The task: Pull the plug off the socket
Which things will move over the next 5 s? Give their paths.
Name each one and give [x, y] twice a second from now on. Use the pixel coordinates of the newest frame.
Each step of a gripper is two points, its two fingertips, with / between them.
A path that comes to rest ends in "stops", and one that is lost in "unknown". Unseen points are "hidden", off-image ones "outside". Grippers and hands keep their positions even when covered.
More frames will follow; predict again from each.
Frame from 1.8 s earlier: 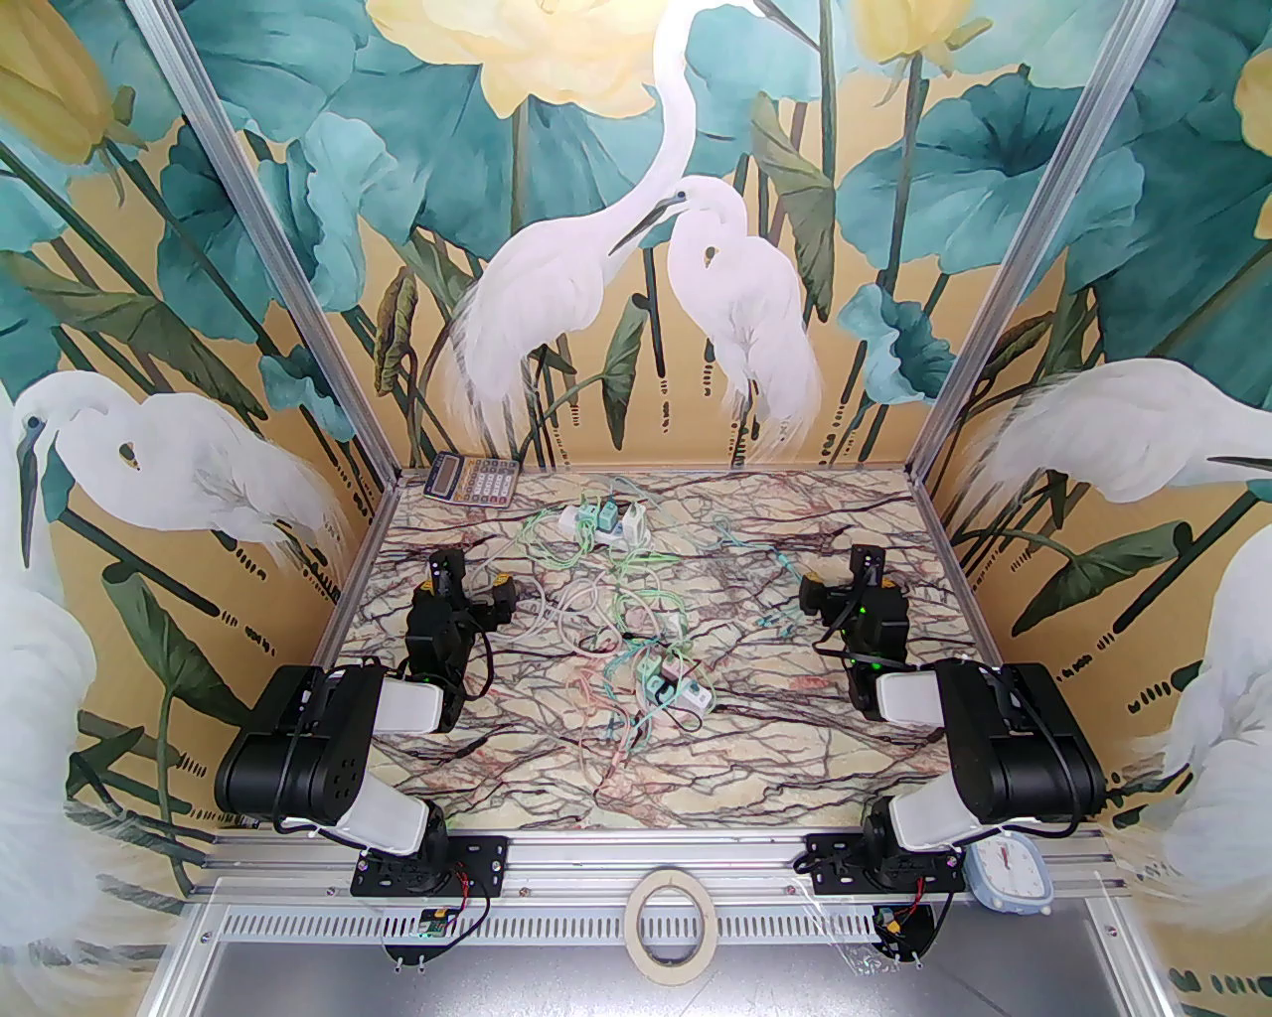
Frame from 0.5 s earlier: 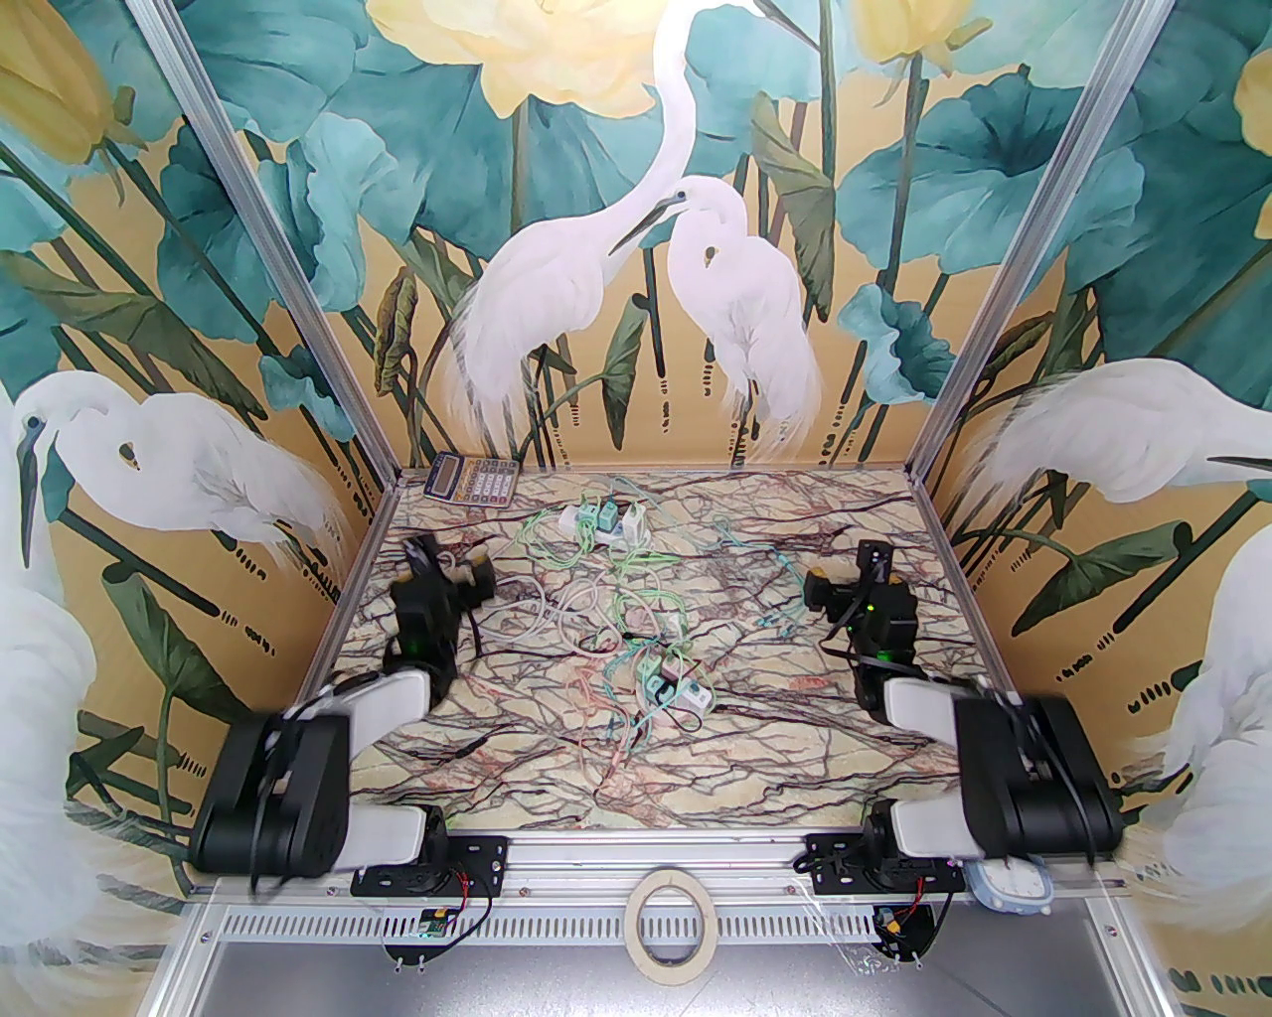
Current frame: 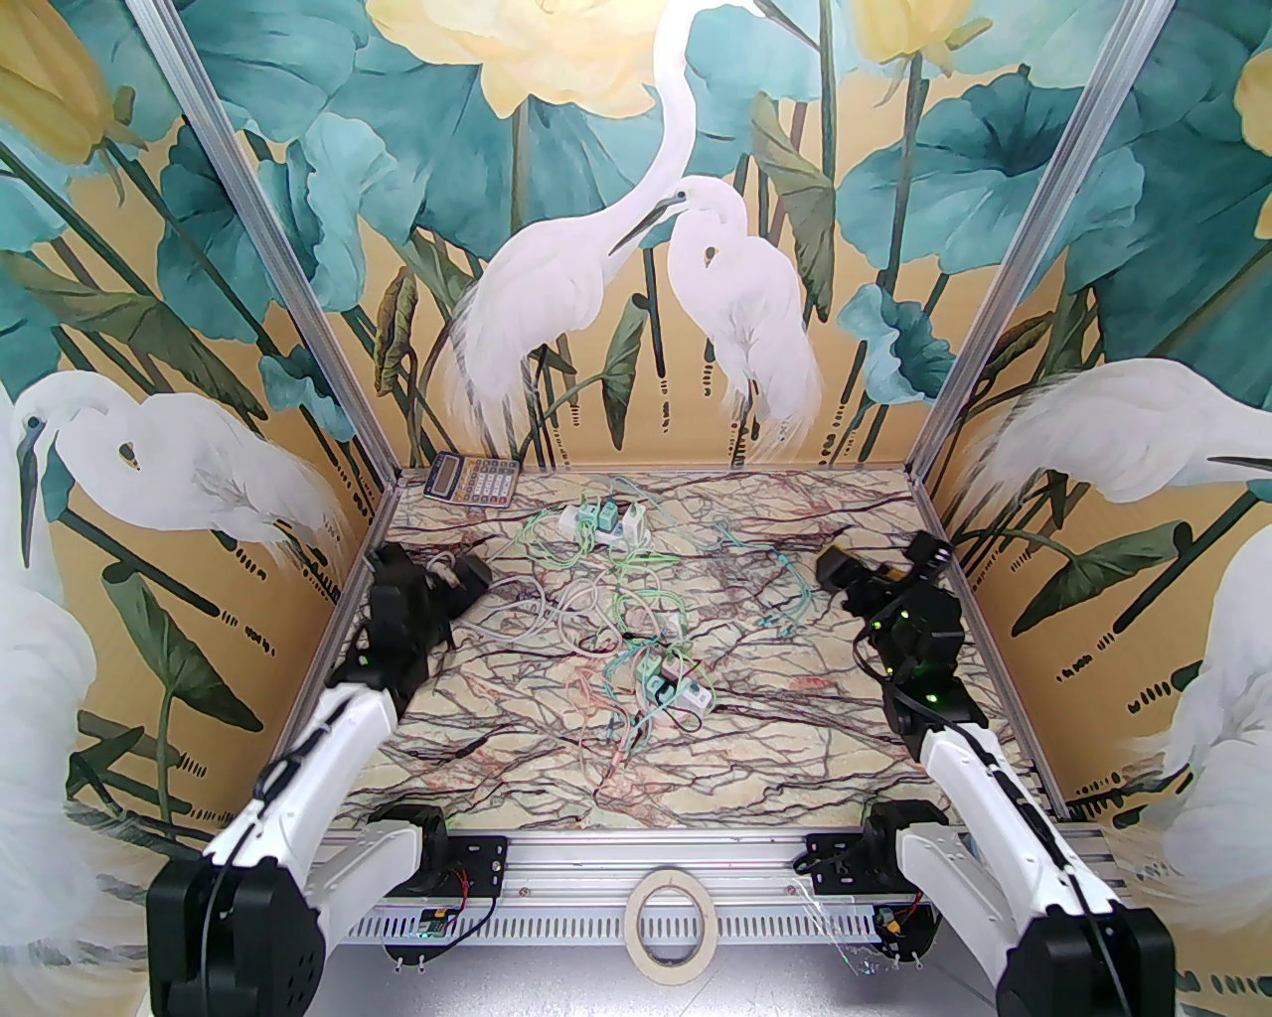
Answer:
left gripper: [417, 594]/[471, 592] [497, 619]/[549, 628] [513, 624]/[564, 636] [513, 624]/[564, 636] [517, 625]/[569, 637] [526, 626]/[577, 640] [545, 636]/[594, 654] [580, 646]/[624, 673] [579, 642]/[624, 669] [584, 640]/[628, 668] [597, 643]/[638, 675]
right gripper: [831, 586]/[886, 598] [741, 667]/[789, 651] [708, 707]/[744, 674] [694, 718]/[722, 679] [680, 713]/[702, 678] [669, 707]/[686, 678] stops

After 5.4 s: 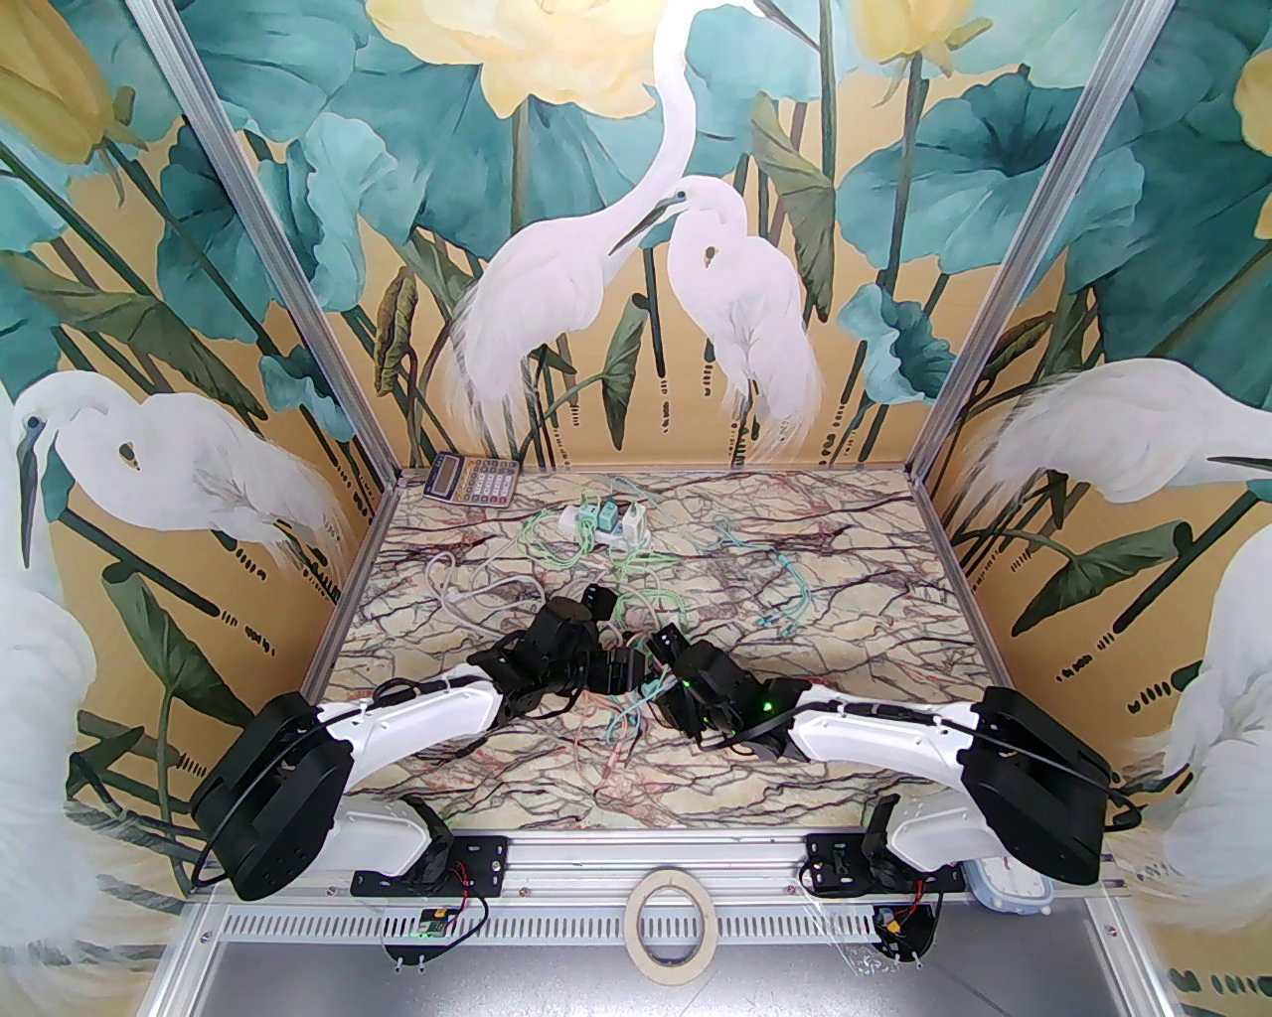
left gripper: [600, 646]/[638, 681] [607, 643]/[644, 678] [613, 642]/[648, 677] [618, 642]/[650, 677] [622, 642]/[653, 677] [626, 642]/[655, 677] [630, 642]/[657, 677] [637, 644]/[661, 677] [650, 650]/[668, 677] [650, 650]/[668, 677] [621, 630]/[651, 654]
right gripper: [666, 703]/[682, 679] [669, 703]/[685, 679] [668, 704]/[683, 681] [665, 706]/[678, 682] [661, 708]/[674, 684] [660, 709]/[672, 685] [660, 709]/[672, 685] [668, 708]/[681, 684] [690, 705]/[706, 681] [688, 701]/[704, 677] [708, 674]/[726, 651]

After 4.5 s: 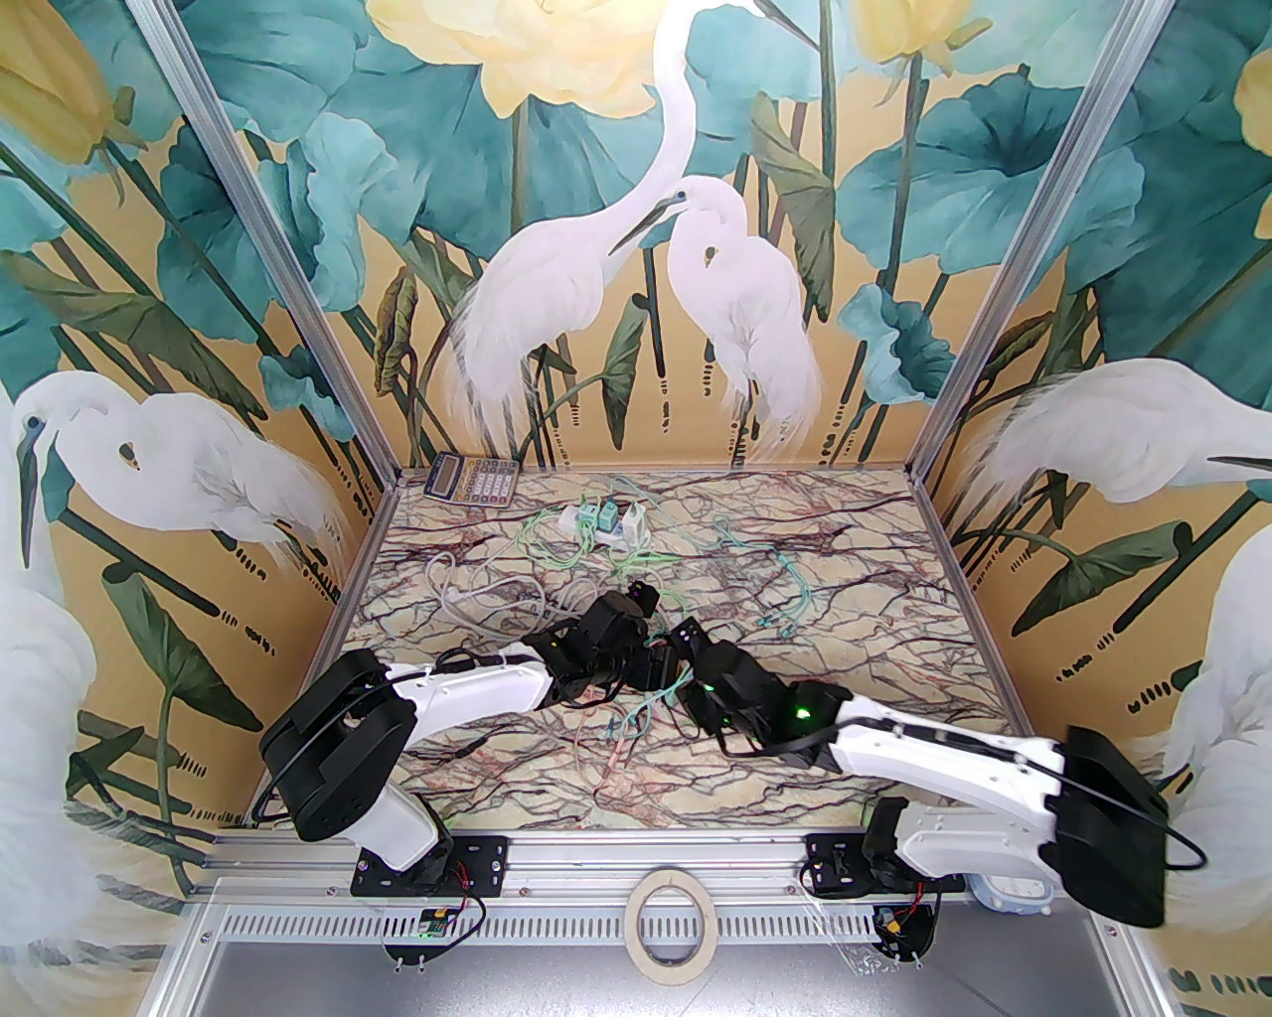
left gripper: [650, 650]/[668, 677] [621, 630]/[651, 654] [592, 611]/[634, 630] [565, 608]/[615, 623] [541, 628]/[592, 642] [541, 636]/[590, 650] [630, 621]/[664, 647] [680, 598]/[698, 622] [646, 551]/[653, 559] [603, 520]/[609, 528] [610, 542]/[615, 550]
right gripper: [688, 701]/[704, 677] [708, 674]/[726, 651] [729, 648]/[748, 625] [774, 586]/[794, 567] [855, 473]/[877, 459] [954, 437]/[976, 429] [935, 451]/[957, 444] [924, 462]/[946, 456] [922, 473]/[944, 467] [911, 499]/[933, 493] [895, 538]/[916, 534]

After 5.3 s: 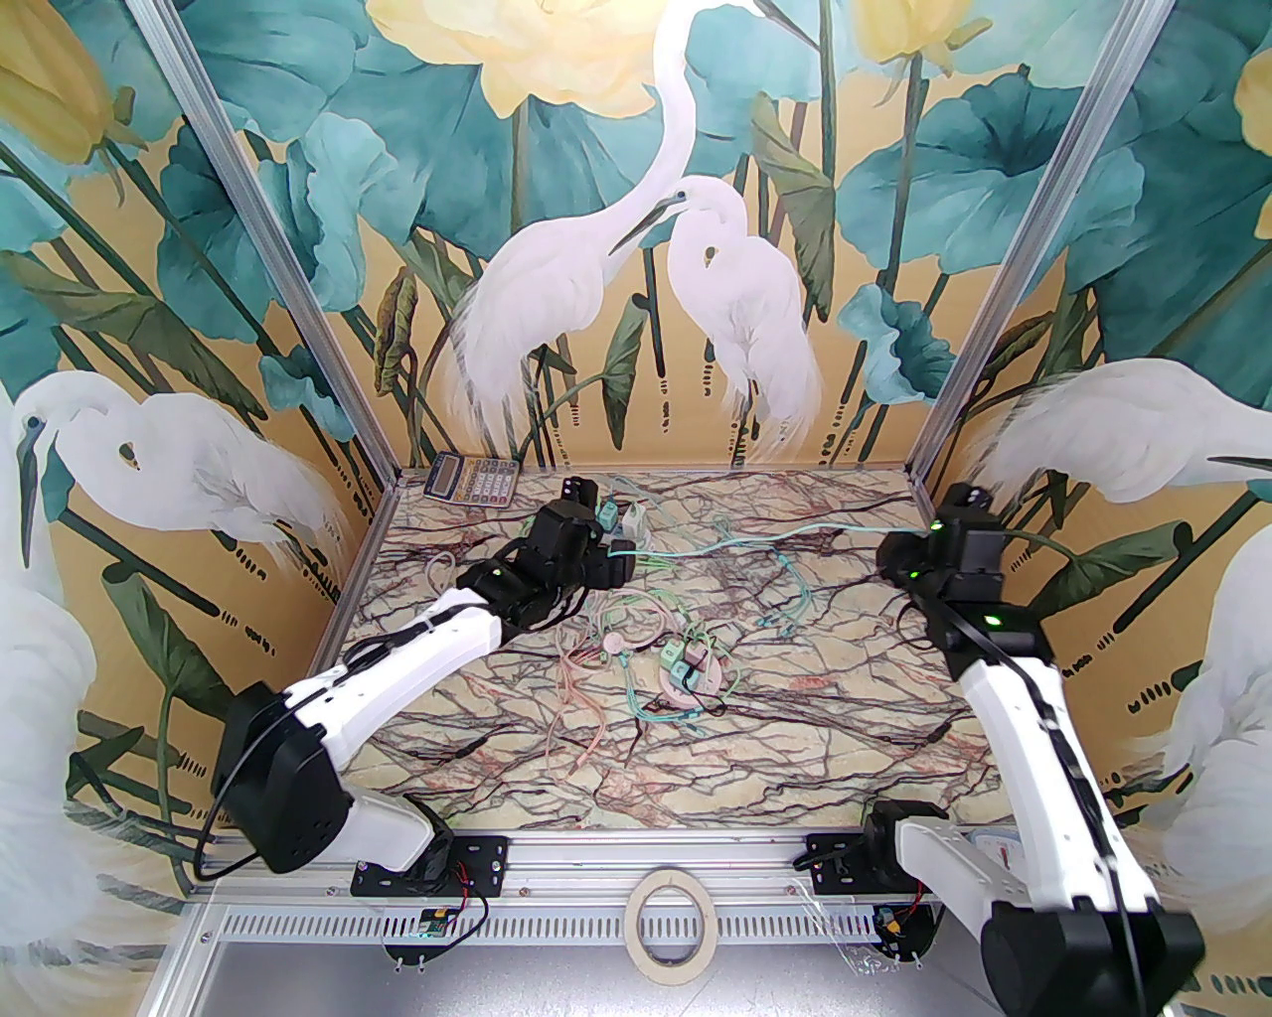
white charger plug: hidden [853, 572] [845, 538] [853, 513] [861, 511] [859, 529] [848, 545] [838, 536] stops
left gripper: [614, 556]/[618, 564] [634, 572]/[638, 580] [644, 596]/[648, 604] [657, 611]/[658, 642] [653, 614]/[661, 657] [611, 598]/[638, 637] [580, 600]/[619, 629] [578, 609]/[620, 637] [581, 623]/[625, 650] [585, 636]/[630, 662] [595, 646]/[639, 675]
right gripper: [884, 562]/[906, 558] [843, 564]/[865, 568] [835, 530]/[857, 536] [841, 507]/[865, 511] [849, 505]/[873, 509] [847, 522]/[871, 527] [835, 538]/[870, 549] [807, 554]/[856, 566] [767, 610]/[811, 605] [727, 665]/[765, 644] [732, 683]/[773, 661]

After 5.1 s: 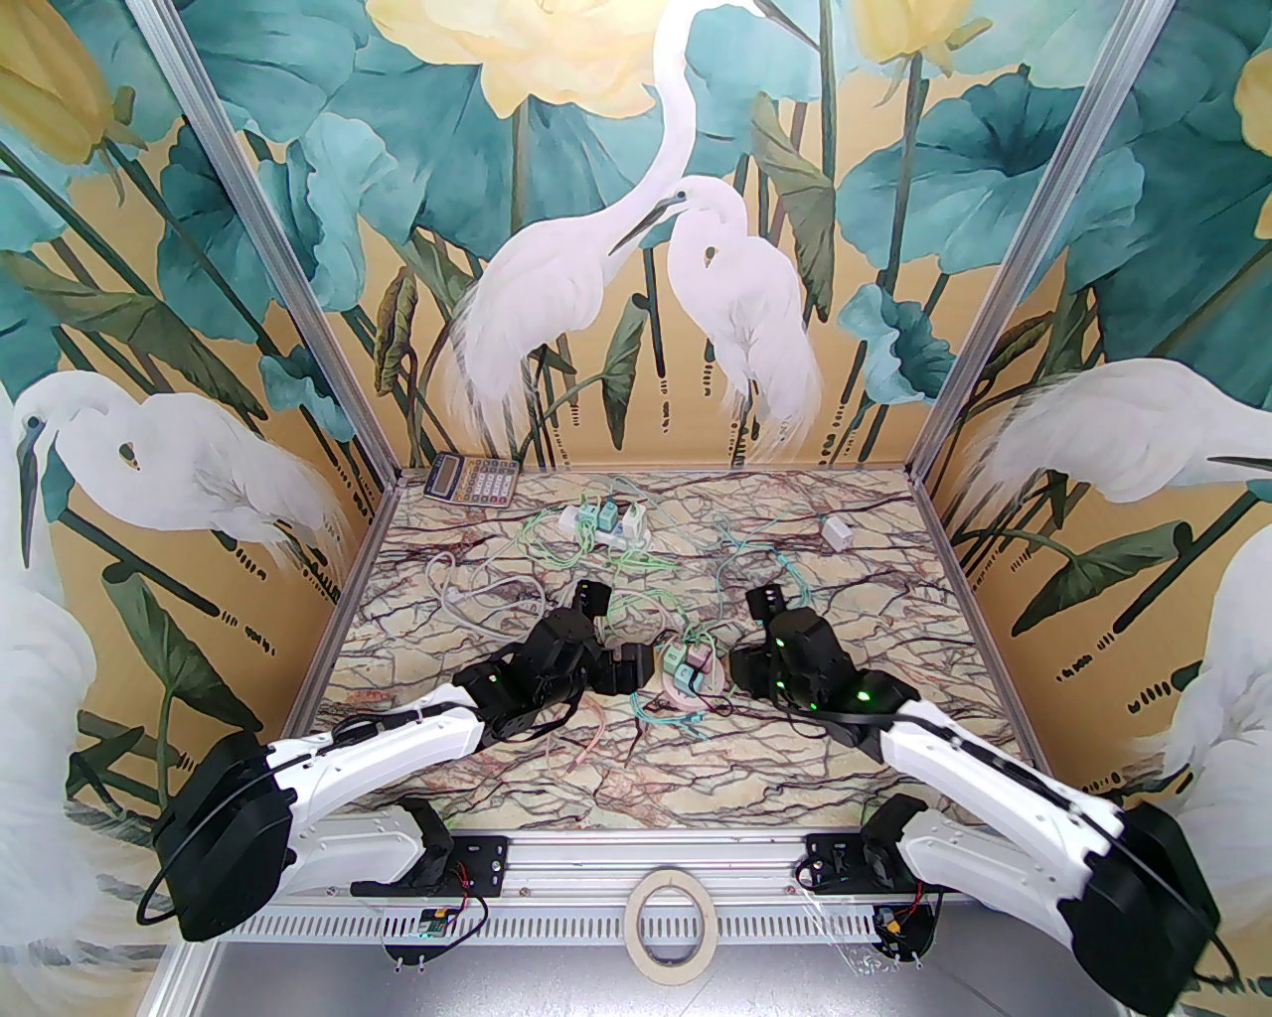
round pink power socket: [694, 679] [688, 680] [680, 681] [668, 684] [656, 687] [652, 693] stops
left gripper: [598, 648]/[642, 677] [598, 648]/[642, 678] [598, 648]/[644, 679] [597, 654]/[638, 681] [596, 661]/[632, 683] [602, 671]/[630, 689] stops
right gripper: [739, 681]/[781, 661] [711, 683]/[735, 658] [696, 673]/[715, 651] [678, 685]/[698, 659] [660, 697]/[680, 667] [678, 697]/[712, 669] [668, 713]/[700, 681] [666, 709]/[698, 677] [664, 708]/[695, 677] [662, 707]/[693, 676] [658, 704]/[684, 674]

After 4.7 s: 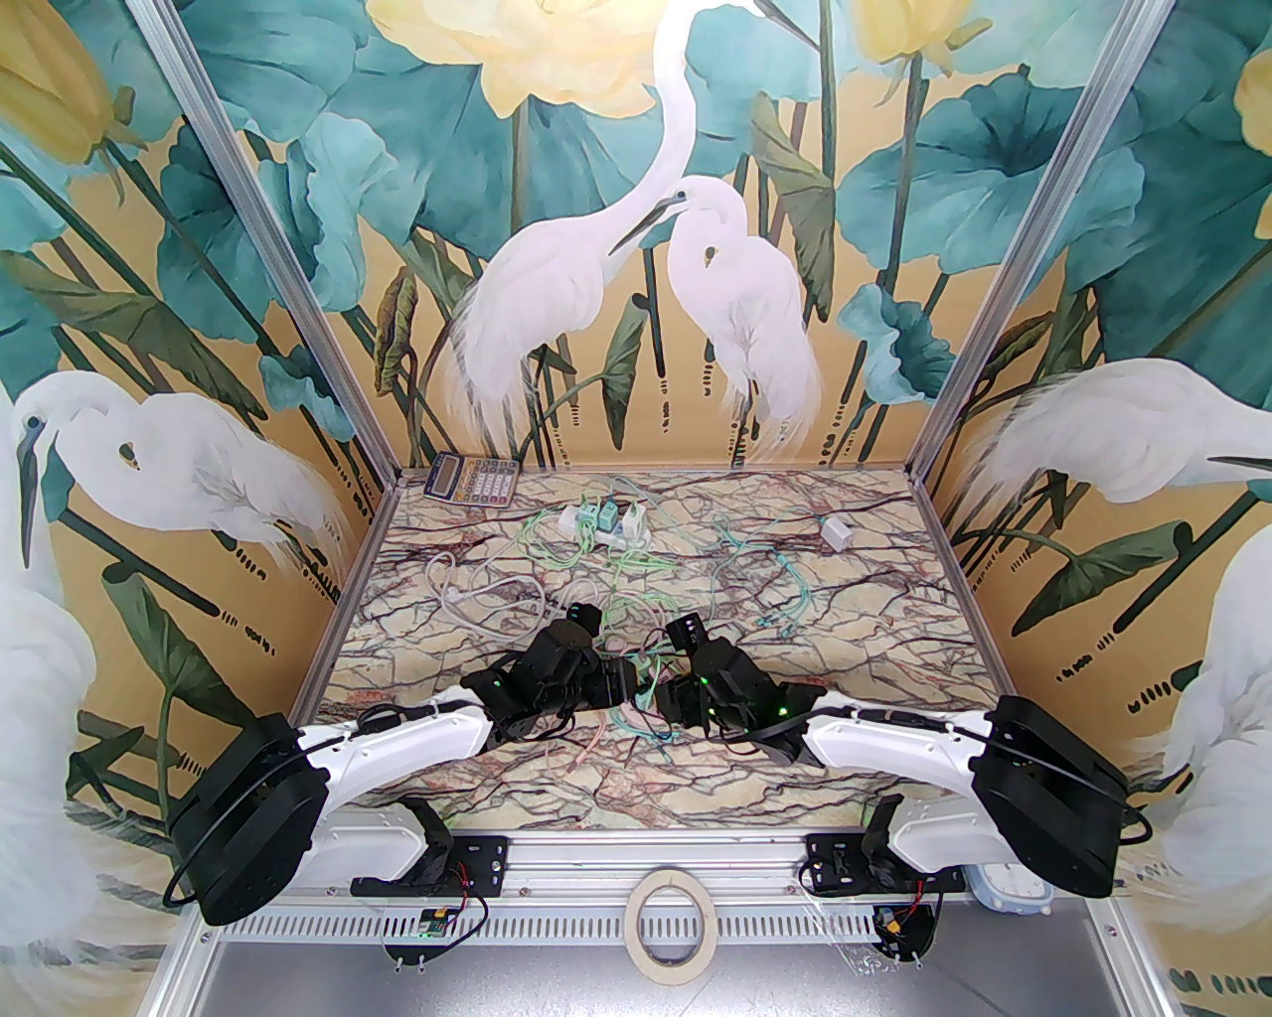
right gripper: [662, 707]/[692, 675] [655, 702]/[680, 673] [649, 698]/[668, 671] [642, 693]/[656, 669] [648, 691]/[662, 668] [655, 689]/[669, 667] [659, 688]/[673, 666] [656, 690]/[669, 668] stops

